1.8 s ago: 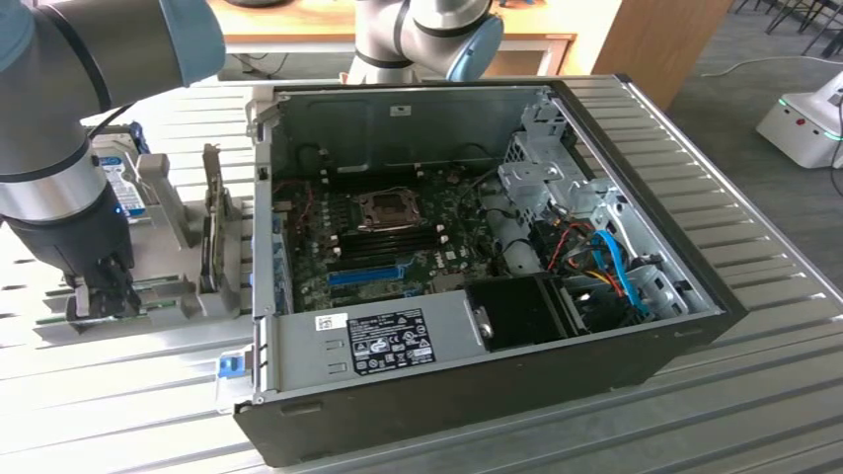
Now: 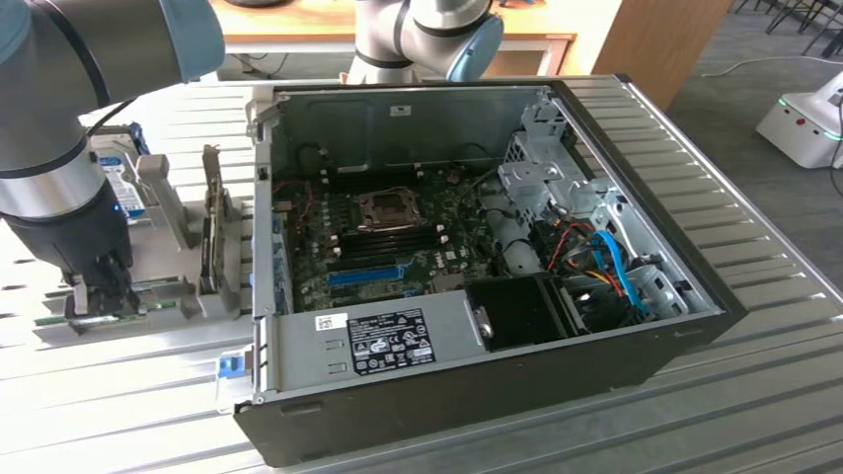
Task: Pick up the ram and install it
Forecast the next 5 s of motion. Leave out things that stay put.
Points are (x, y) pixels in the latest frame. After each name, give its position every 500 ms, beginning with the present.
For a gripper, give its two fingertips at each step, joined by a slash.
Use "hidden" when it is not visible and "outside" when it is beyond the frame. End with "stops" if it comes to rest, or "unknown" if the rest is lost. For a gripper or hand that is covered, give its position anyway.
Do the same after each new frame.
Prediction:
green RAM stick: (109, 315) (105, 311) (101, 307) (97, 302) (92, 297) (87, 292) (81, 286) (75, 281) (68, 275) (62, 269) (55, 260)
black robot gripper: (126, 312)/(128, 305) (123, 308)/(124, 302) (120, 304)/(121, 298) (116, 300)/(117, 293) (112, 294)/(113, 288) (107, 288)/(108, 282) (101, 283)/(102, 277) (96, 278)/(97, 271) (90, 271)/(92, 265) (86, 265)/(87, 258) (80, 256)/(81, 250)

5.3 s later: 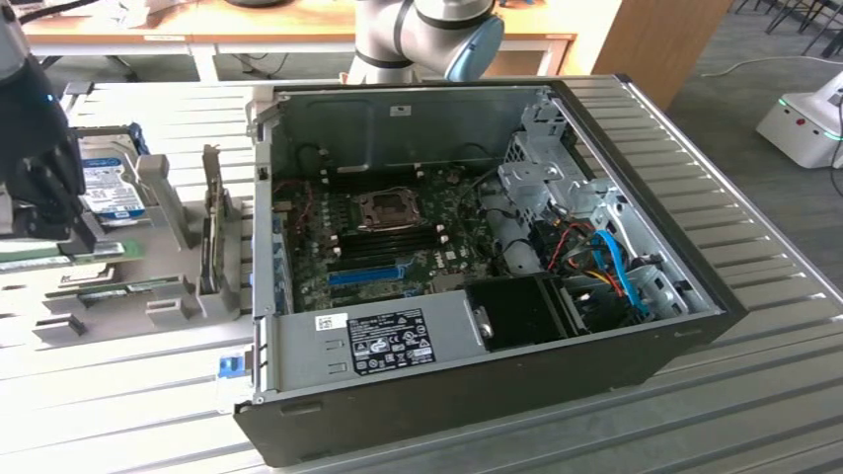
green RAM stick: (51, 255) (44, 247) (37, 238) (29, 229) (23, 220) (17, 212) (12, 204) (11, 201) stops
black robot gripper: (76, 252)/(78, 245) (69, 242)/(70, 236) (62, 233)/(63, 226) (54, 224)/(56, 217) (48, 215)/(49, 208) (42, 206)/(43, 200) (35, 198)/(37, 191) (34, 195)/(36, 188) stops

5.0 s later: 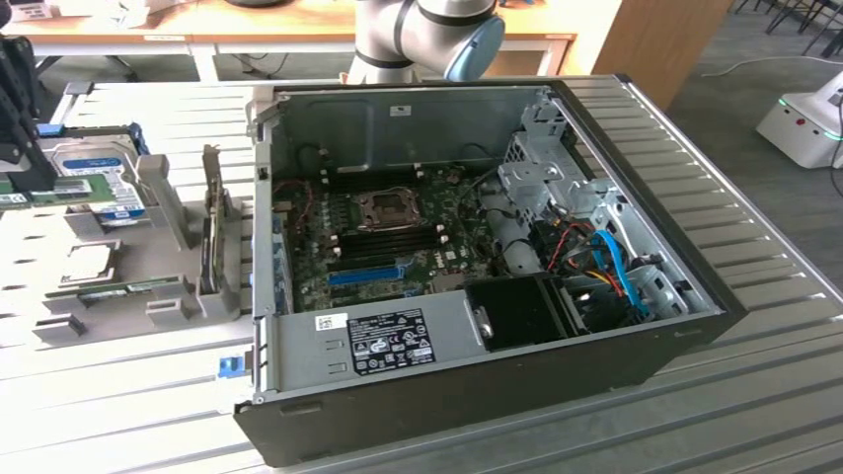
green RAM stick: (11, 195) (26, 194) (41, 192) (54, 191) (67, 190) (80, 190) (95, 188) (108, 187) (122, 187) (136, 185) (151, 184)
black robot gripper: (34, 188)/(36, 182) (49, 187)/(50, 180) (63, 186)/(65, 179) (77, 185)/(79, 178) (92, 184)/(93, 177) (106, 182)/(107, 176) (120, 182)/(121, 175) (134, 181)/(135, 174) (148, 180)/(150, 173) (163, 179)/(165, 172) (178, 178)/(180, 171)

